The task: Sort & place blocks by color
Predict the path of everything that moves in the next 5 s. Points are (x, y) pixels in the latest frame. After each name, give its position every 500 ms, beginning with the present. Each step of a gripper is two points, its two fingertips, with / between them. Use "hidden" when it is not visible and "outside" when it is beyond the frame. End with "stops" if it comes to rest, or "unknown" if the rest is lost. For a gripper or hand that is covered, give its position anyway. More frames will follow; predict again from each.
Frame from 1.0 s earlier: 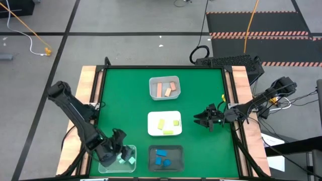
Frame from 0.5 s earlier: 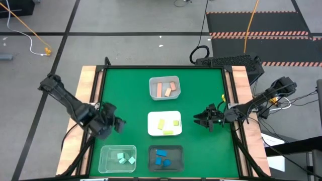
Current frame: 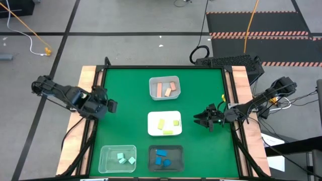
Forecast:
robot's left gripper: (111, 101)/(118, 103) (121, 100)/(126, 103) (127, 100)/(132, 103) (137, 99)/(140, 103) (136, 101)/(137, 105) (135, 101)/(137, 106) (135, 101)/(137, 106) (135, 101)/(137, 106) (135, 101)/(137, 106) (133, 95)/(135, 99) (131, 88)/(133, 91)
robot's right gripper: (194, 121)/(194, 117) (194, 121)/(194, 117) (194, 121)/(194, 117) (194, 121)/(194, 117) (195, 121)/(194, 117) (199, 117)/(197, 114) (207, 111)/(203, 109) (215, 103)/(210, 102) (217, 91)/(212, 89) (221, 75)/(219, 74) (232, 65)/(231, 65)

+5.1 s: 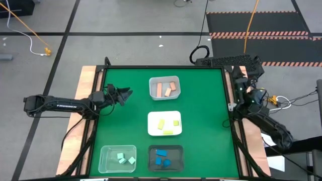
robot's left gripper: (131, 88)/(133, 91) (125, 80)/(127, 82) (109, 67)/(111, 68) (90, 61)/(93, 60) (78, 60)/(81, 58) stops
robot's right gripper: (234, 64)/(233, 64) (242, 61)/(242, 62) (255, 61)/(255, 62) (262, 62)/(262, 63) stops

